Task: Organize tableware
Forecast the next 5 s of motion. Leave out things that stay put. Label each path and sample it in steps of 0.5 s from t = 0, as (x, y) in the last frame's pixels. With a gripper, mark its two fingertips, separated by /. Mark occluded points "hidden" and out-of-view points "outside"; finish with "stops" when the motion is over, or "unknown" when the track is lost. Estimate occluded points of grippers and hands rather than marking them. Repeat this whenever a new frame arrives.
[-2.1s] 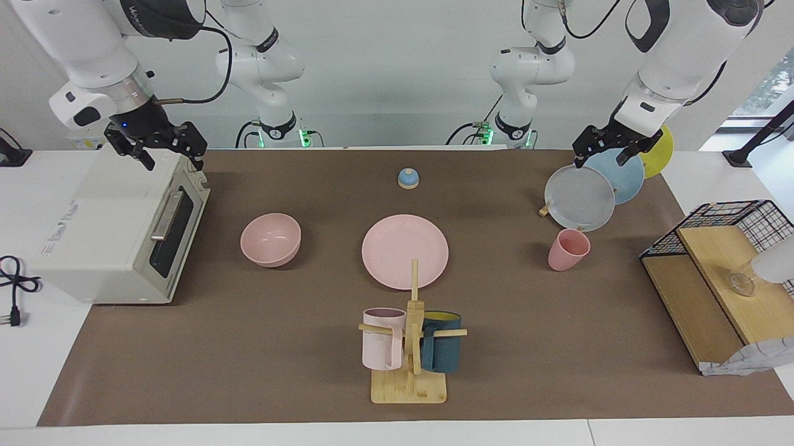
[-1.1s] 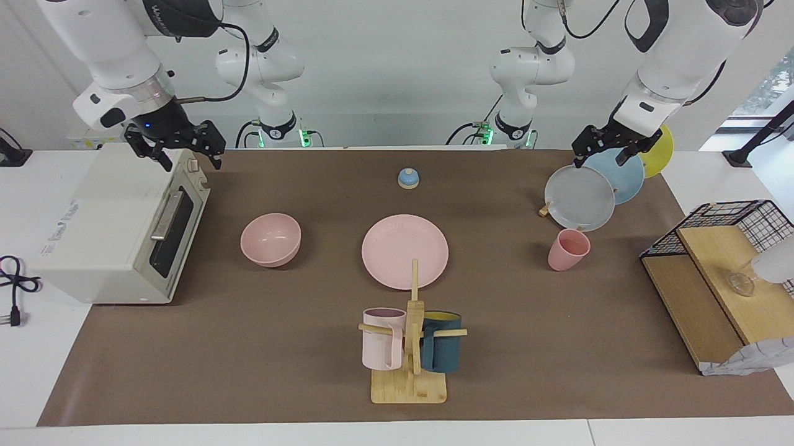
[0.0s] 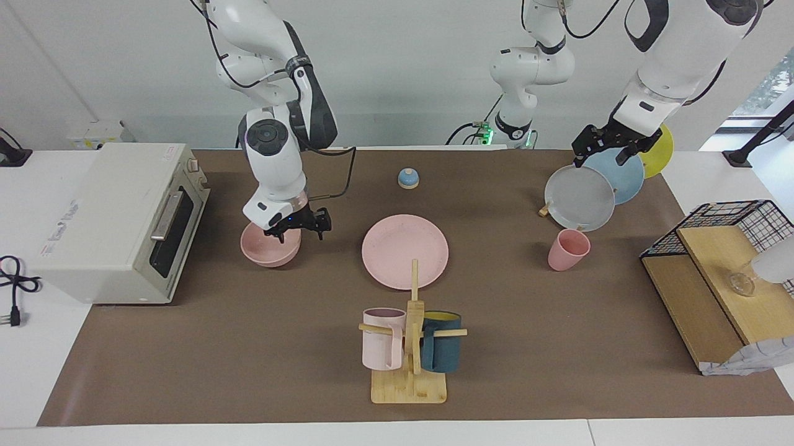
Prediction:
pink bowl: (270, 239) (270, 239) (268, 240) (299, 236) (353, 228) (403, 221) (408, 232) (405, 237) (402, 239) stops
robot's left gripper: (579, 165)/(618, 163) (580, 165)/(619, 163) (580, 165)/(619, 163) (580, 165)/(619, 163) (581, 165)/(620, 163) (583, 168)/(622, 166) (562, 224)/(597, 221) (549, 244)/(582, 241) (544, 246)/(575, 243) (549, 247)/(563, 246) (557, 242)/(558, 242)
robot's right gripper: (283, 240)/(319, 237) (287, 238)/(314, 236) (295, 239)/(304, 238) (301, 234)/(303, 234) (369, 219)/(370, 219) (430, 224)/(432, 224) (433, 233)/(434, 233) (429, 239)/(431, 239) (419, 244)/(433, 244) (385, 238)/(409, 240) (282, 213)/(323, 215)

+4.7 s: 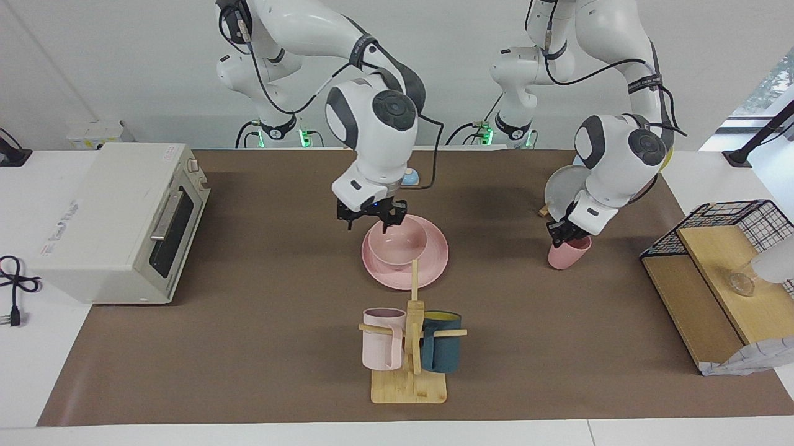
pink handleless cup: (568, 249) (554, 230) (468, 216) (413, 215) (402, 228) (399, 234) stops
robot's left gripper: (555, 247)/(557, 247) (546, 225)/(548, 225) (440, 194)/(441, 194) (391, 220)/(393, 220) (380, 229)/(382, 228) (384, 235)/(385, 235) (385, 241)/(387, 240) (382, 243)/(391, 239) (373, 243)/(405, 231) (452, 218)/(487, 207) (564, 202)/(601, 198)
robot's right gripper: (349, 227)/(381, 231) (240, 196)/(285, 197) (185, 172)/(231, 172) (157, 176)/(200, 178) (150, 168)/(194, 169) (150, 161)/(194, 162) (153, 164)/(197, 164) (153, 164)/(198, 164) stops

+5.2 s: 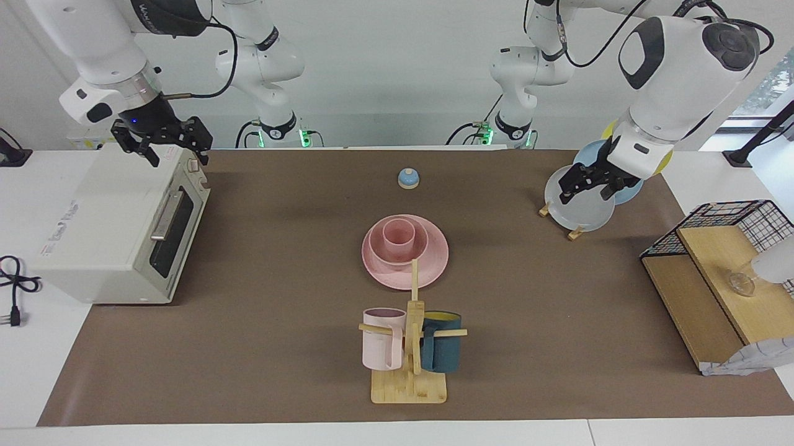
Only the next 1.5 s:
robot's left gripper: (566, 197)/(603, 195) (571, 186)/(610, 184) (574, 175)/(613, 172) (575, 173)/(614, 170)

